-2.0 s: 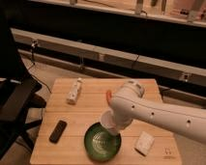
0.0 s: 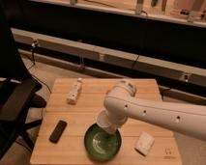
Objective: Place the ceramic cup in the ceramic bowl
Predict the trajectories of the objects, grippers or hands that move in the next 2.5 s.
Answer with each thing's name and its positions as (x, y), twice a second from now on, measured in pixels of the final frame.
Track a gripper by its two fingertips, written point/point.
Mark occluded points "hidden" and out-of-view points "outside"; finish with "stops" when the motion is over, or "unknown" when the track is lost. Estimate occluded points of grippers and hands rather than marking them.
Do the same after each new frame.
white ceramic cup: (107, 122) (106, 122) (105, 122) (104, 125) (102, 133) (102, 140)
robot gripper: (106, 119)/(116, 130) (106, 120)/(115, 130) (105, 120)/(114, 130) (104, 120)/(115, 131) (105, 121)/(118, 131) (106, 124)/(116, 130)

